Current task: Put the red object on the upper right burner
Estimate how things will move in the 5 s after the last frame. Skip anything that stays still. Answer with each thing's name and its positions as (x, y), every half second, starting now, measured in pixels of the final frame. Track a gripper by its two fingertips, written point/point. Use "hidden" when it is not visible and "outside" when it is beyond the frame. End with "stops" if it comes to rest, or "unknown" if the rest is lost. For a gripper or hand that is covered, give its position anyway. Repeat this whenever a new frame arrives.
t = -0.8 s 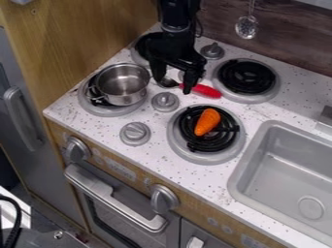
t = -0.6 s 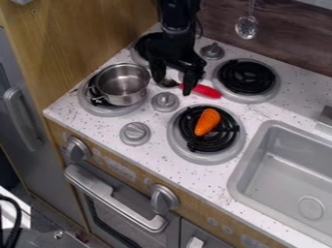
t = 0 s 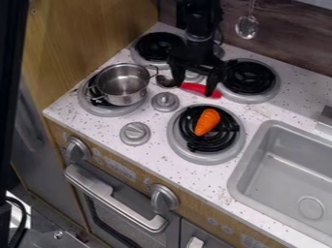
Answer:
black robot gripper: (178, 86)/(208, 96) (184, 89)/(213, 92) (189, 92)/(217, 89) (193, 93)/(218, 89) (188, 93)/(213, 88) (186, 92)/(209, 87) (192, 86)/(209, 83) (199, 79)/(209, 79) (204, 76)/(210, 77) (195, 92)/(213, 91) (184, 103)/(213, 100)

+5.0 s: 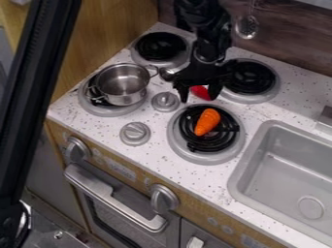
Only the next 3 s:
red-handled metal spoon: (187, 84) (187, 84) (187, 84) (187, 84) (187, 84) (187, 78) (187, 64)
black robot gripper: (184, 103)/(213, 100) (185, 99)/(213, 95) (186, 93)/(213, 89) (188, 94)/(212, 89) (188, 97)/(208, 93) (187, 92)/(203, 90) (186, 79)/(202, 78)

